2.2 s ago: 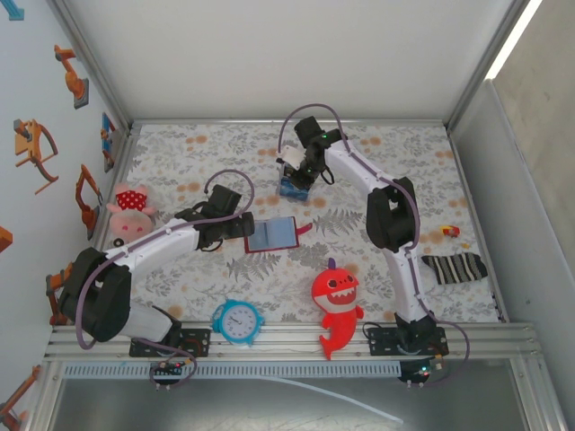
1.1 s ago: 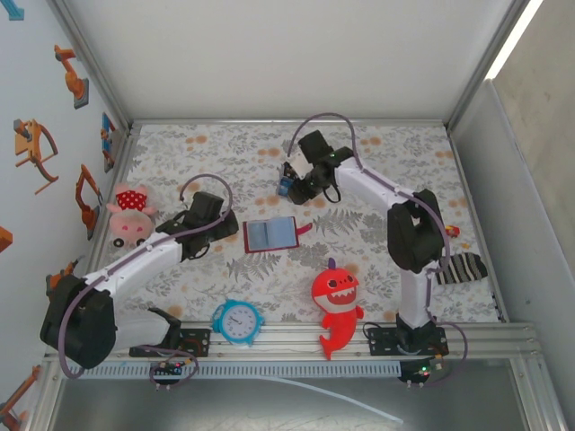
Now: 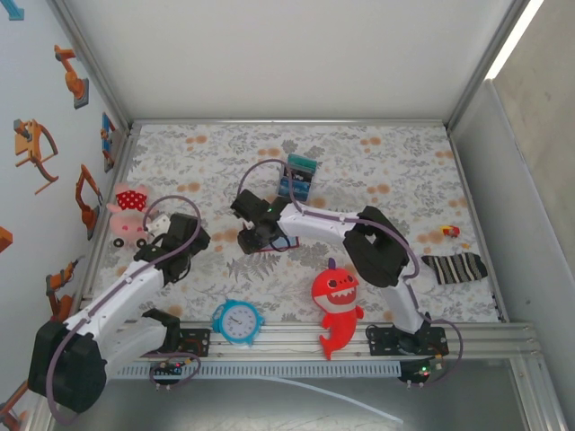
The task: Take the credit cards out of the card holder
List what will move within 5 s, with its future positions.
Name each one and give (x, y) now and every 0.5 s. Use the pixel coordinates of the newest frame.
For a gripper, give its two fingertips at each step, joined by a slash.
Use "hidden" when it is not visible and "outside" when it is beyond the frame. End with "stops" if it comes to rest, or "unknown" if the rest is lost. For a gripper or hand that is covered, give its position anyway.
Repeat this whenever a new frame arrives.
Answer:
red card holder: (271, 234) (271, 234) (271, 234) (271, 235) (270, 235) (270, 235) (270, 235) (272, 234) (279, 230) (283, 229) (285, 228)
robot's left gripper: (169, 252)/(193, 231) (166, 253)/(190, 231) (167, 253)/(191, 231) (168, 254)/(192, 232) (169, 255)/(194, 234) (170, 254)/(195, 234) (170, 254)/(195, 233) (170, 248)/(196, 229) (170, 246)/(196, 227) (182, 239)/(210, 223) (211, 230)/(242, 222)
robot's right gripper: (243, 243)/(256, 237) (245, 244)/(258, 237) (247, 245)/(259, 238) (248, 244)/(260, 237) (244, 246)/(257, 238) (246, 245)/(258, 239) (251, 242)/(258, 238) (257, 238)/(264, 234) (268, 232)/(276, 228) (282, 226)/(290, 222) (298, 225)/(306, 222)

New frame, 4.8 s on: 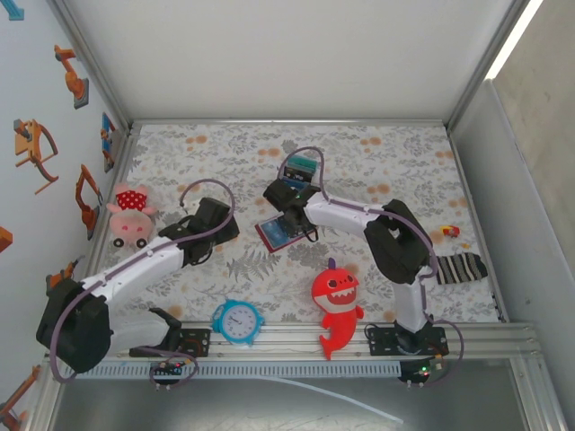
robot's left gripper: (197, 233)/(227, 221) (227, 231)/(257, 227) (235, 236)/(265, 232) (229, 233)/(258, 229) (228, 228)/(257, 224) (236, 227)/(264, 221) (238, 231)/(266, 226) (237, 231)/(266, 226) (237, 231)/(266, 228) (235, 228)/(264, 226) (233, 227)/(263, 226)
robot's right gripper: (292, 226)/(300, 223) (307, 222)/(315, 220) (305, 216)/(312, 214) (286, 222)/(292, 221) (275, 227)/(281, 226) (277, 224)/(283, 224) (277, 228)/(282, 228) (275, 228)/(281, 228) (276, 228)/(281, 228) (274, 227)/(279, 228) (272, 225)/(276, 227)

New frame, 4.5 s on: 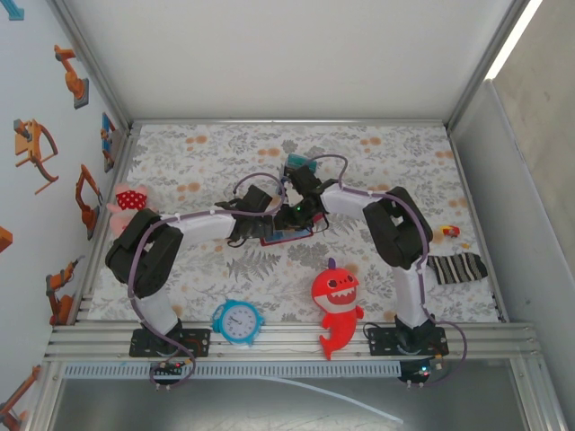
robot's left gripper: (235, 228)/(264, 226) (233, 227)/(262, 226) (231, 228)/(260, 227) (230, 228)/(259, 227) (233, 227)/(264, 227) (227, 234)/(257, 234) stops

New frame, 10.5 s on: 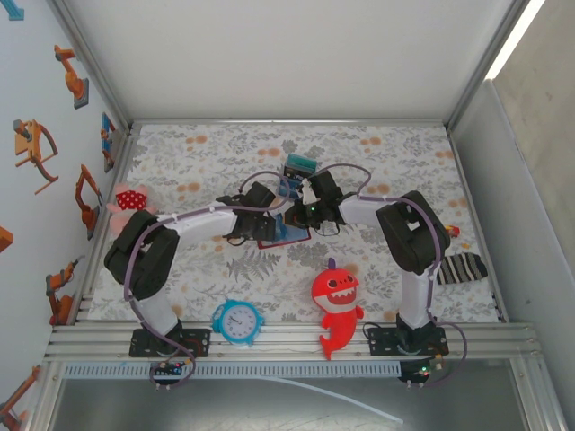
blue credit card: (279, 227) (278, 226) (278, 226) (278, 226) (283, 223) (293, 216) (292, 171) (292, 179) (293, 181) stops
robot's left gripper: (238, 229)/(267, 230) (237, 231)/(266, 233) (237, 232)/(266, 233) (237, 232)/(267, 233) (236, 232)/(265, 233) (227, 231)/(257, 232) (224, 221)/(255, 221) (222, 234)/(253, 233) stops
robot's right gripper: (282, 220)/(282, 220) (279, 219)/(280, 220) (277, 220)/(279, 221) (278, 224)/(279, 225) (284, 220)/(284, 220) (296, 215)/(296, 215) (291, 178)/(291, 178) (291, 177)/(291, 177) (293, 177)/(293, 177) (295, 175)/(295, 175) (294, 181)/(294, 181)

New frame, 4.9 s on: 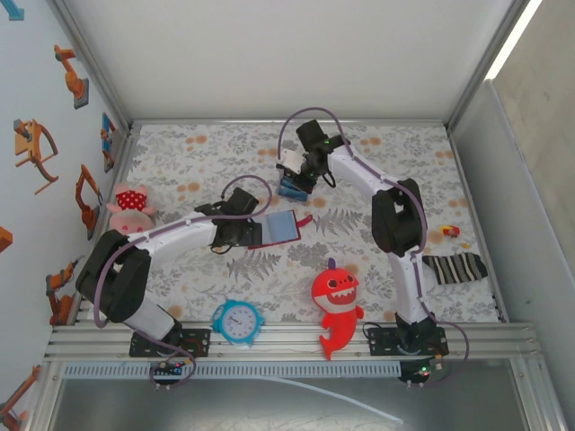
robot's left gripper: (223, 235)/(254, 234) (222, 235)/(253, 234) (222, 236)/(252, 235) (220, 233)/(249, 232) (213, 218)/(244, 219) (160, 210)/(193, 203) (145, 210)/(178, 203) (152, 204)/(184, 199) (165, 205)/(196, 204) (165, 207)/(195, 205) (152, 203)/(182, 196)
robot's right gripper: (294, 181)/(294, 181) (295, 185)/(297, 182) (297, 186)/(300, 181) (315, 184)/(323, 178) (350, 197)/(385, 189) (393, 210)/(428, 214) (408, 205)/(442, 215) stops

